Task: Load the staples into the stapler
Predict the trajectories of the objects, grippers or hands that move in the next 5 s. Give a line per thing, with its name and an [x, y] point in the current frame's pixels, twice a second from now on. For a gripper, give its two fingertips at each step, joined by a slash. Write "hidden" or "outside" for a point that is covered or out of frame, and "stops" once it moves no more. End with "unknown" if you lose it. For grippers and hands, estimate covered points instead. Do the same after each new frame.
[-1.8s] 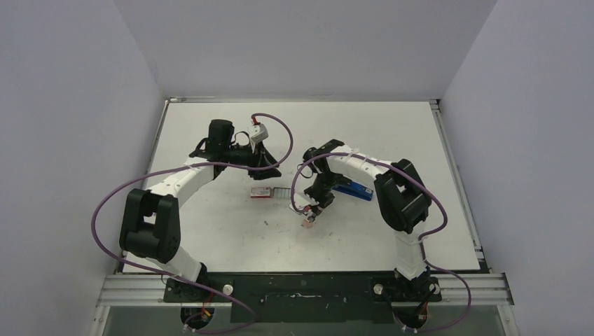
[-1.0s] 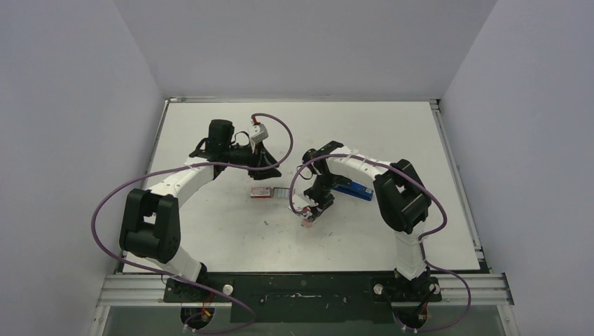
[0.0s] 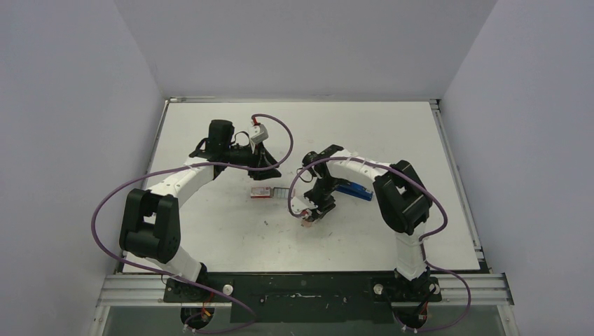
small pink stapler: [310, 219] [307, 217] [305, 213] [305, 207] [305, 205] [305, 204] [305, 202] [305, 201] [304, 197] stops
robot's left gripper: [280, 165]/[282, 173] [278, 164]/[281, 172] [277, 169]/[282, 176] [289, 187]/[294, 191] [294, 193]/[298, 196] [304, 195]/[308, 197] [310, 194]/[314, 194] [312, 193]/[315, 193] [301, 182]/[305, 184] [293, 187]/[296, 188] [299, 186]/[301, 186]
robot's right gripper: [320, 217]/[314, 212] [319, 216]/[316, 211] [317, 214]/[317, 209] [317, 212]/[318, 207] [316, 211]/[318, 207] [316, 210]/[317, 206] [315, 209]/[317, 205] [315, 209]/[317, 204] [316, 204]/[318, 199] stops

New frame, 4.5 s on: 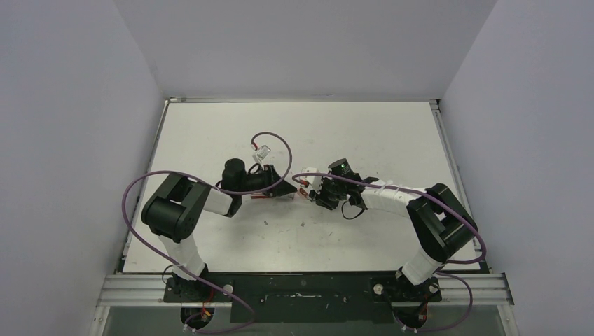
small pink stapler: [305, 194] [305, 194] [305, 195] [310, 198] [314, 201] [315, 201] [315, 200] [315, 201] [316, 201] [316, 200] hidden
robot's left gripper: [294, 187]/[297, 188] [299, 185]/[301, 185] [308, 189]/[309, 189] [310, 192]/[312, 192] [308, 190]/[312, 192] [307, 192]/[313, 203] [308, 199]/[314, 210] [311, 202]/[314, 209] [310, 205]/[311, 211] [317, 192]/[317, 200] [316, 193]/[316, 200]
robot's right gripper: [318, 202]/[319, 197] [318, 202]/[319, 197] [318, 202]/[319, 197] [319, 202]/[322, 191] [325, 212]/[329, 192] [330, 211]/[333, 191] [338, 204]/[342, 184] [346, 190]/[357, 170] [347, 179]/[361, 163] [335, 191]/[342, 181] [323, 201]/[326, 193]

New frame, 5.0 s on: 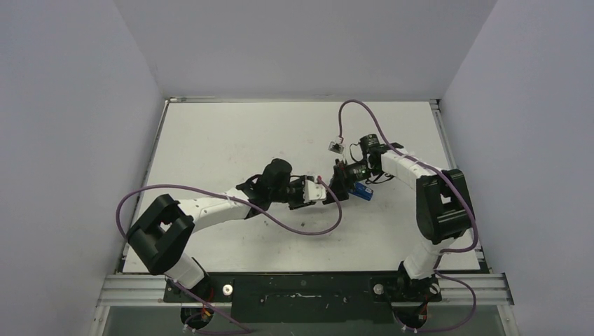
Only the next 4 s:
robot's left gripper: [316, 192]/[316, 200] [319, 187]/[319, 195] [319, 188]/[320, 196] [319, 188]/[319, 196] [311, 190]/[312, 198] [313, 190]/[314, 196] [314, 190]/[316, 199] [305, 170]/[310, 194] [236, 134]/[259, 152]
robot's right gripper: [322, 202]/[325, 194] [319, 205]/[318, 200] [319, 205]/[318, 201] [318, 203]/[318, 201] [327, 197]/[329, 190] [350, 192]/[355, 181] [369, 200]/[372, 189] [365, 180]/[379, 166] [376, 158]/[399, 146]

